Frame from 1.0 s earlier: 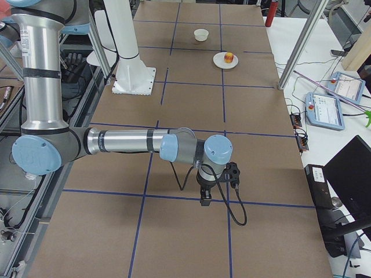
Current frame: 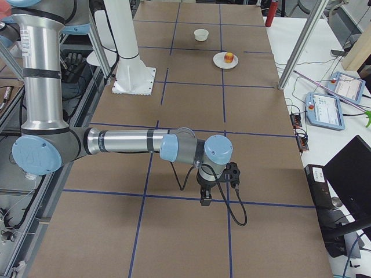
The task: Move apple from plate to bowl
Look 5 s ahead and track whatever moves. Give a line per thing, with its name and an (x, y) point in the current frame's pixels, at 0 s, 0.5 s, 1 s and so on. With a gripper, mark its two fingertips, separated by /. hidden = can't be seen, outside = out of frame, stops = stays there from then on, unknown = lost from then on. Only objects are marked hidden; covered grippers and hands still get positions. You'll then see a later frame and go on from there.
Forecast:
red-yellow apple: (228, 58) (228, 58) (228, 58) (228, 58) (228, 58) (228, 58) (228, 58) (230, 56) (232, 52) (224, 41) (210, 28)
robot's left gripper: outside/(215, 0) (224, 7)/(223, 13) (222, 24)/(221, 30) (224, 41)/(224, 48) (229, 49)/(230, 55) (229, 52)/(230, 59) (227, 56)/(228, 63) (226, 58)/(227, 64) (230, 53)/(231, 58) (221, 41)/(221, 45) (208, 29)/(208, 33)

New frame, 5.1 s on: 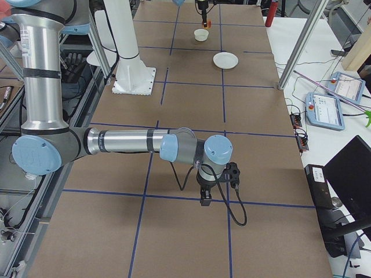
red-yellow apple: (206, 24) (203, 27) (199, 30) (200, 31) stops
robot's left gripper: (205, 27)/(205, 31) (200, 27)/(200, 31) (198, 32)/(198, 36) (199, 32)/(198, 37) (202, 28)/(201, 33) (216, 8)/(213, 14) outside/(213, 5) outside stops

